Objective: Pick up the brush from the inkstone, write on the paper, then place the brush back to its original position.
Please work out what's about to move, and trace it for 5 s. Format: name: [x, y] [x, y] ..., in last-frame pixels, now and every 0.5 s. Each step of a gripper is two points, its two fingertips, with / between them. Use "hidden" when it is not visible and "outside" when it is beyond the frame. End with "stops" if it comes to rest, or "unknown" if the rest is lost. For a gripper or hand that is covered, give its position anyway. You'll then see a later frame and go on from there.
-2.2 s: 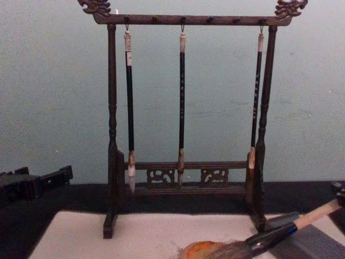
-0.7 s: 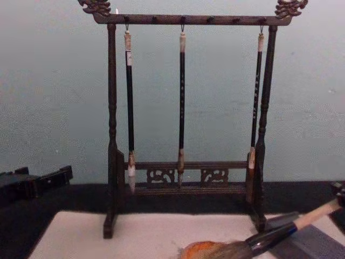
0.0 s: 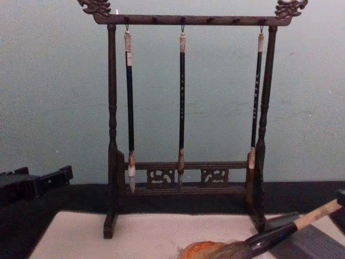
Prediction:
right gripper: [339, 198]/[341, 193] outside outside outside outside outside [343, 219]/[331, 182] [332, 219]/[325, 183] [328, 218]/[323, 185] [327, 213]/[324, 190] [328, 196]/[329, 201]

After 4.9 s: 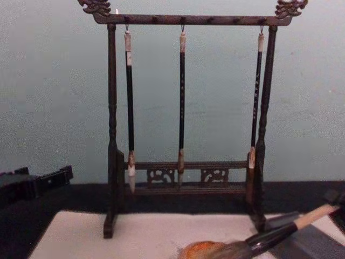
large calligraphy brush: [276, 234] [278, 231] [281, 229] [270, 228] [249, 228] [228, 229] [205, 243] [210, 256] [250, 253] [298, 228] [263, 206]
right gripper: [327, 196]/[328, 201] [330, 195]/[331, 200] [333, 193]/[334, 198] [318, 185]/[320, 190] [291, 173]/[294, 178] [263, 162]/[268, 166] [232, 171]/[237, 175] [234, 186]/[239, 189] [277, 184]/[281, 188] [332, 161]/[335, 167] [307, 134]/[311, 141]

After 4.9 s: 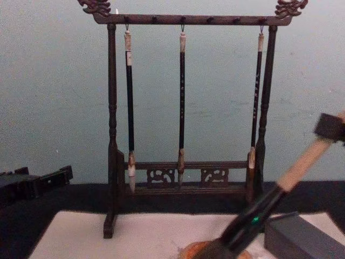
large calligraphy brush: [273, 197] [224, 242] [253, 255] [296, 234] [285, 189] [218, 244] [238, 258] [278, 253] [306, 240] [281, 216] [238, 246]
right gripper: [318, 125]/[322, 132] [263, 169]/[267, 174] [291, 188]/[295, 192] [337, 170]/[339, 176] [335, 118]/[338, 126] [258, 173]/[263, 178] [274, 206]/[279, 209] outside outside [325, 149]/[328, 157] [279, 178]/[284, 184]

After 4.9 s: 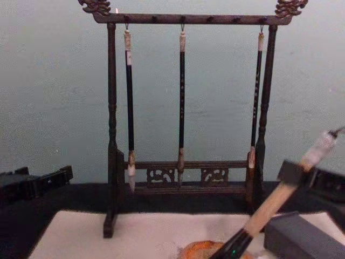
large calligraphy brush: [239, 242] [241, 258] [278, 257] [318, 234] [319, 182] [303, 189] [286, 197] [273, 205] [273, 218] [272, 225] [275, 227]
right gripper: [281, 170]/[285, 176] [281, 201]/[286, 205] [310, 200]/[314, 205] outside outside outside outside [320, 161]/[324, 168] [318, 176]/[322, 182] [318, 184]/[321, 190] [323, 189]/[326, 195]

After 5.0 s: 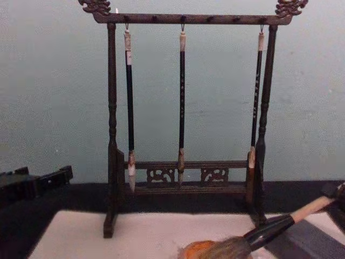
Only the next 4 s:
right gripper: [323, 189]/[326, 195] [323, 196]/[325, 201] [326, 199]/[322, 194] [339, 209]/[321, 182] [344, 211]/[331, 189] outside outside [329, 204]/[328, 194] [324, 208]/[323, 199]

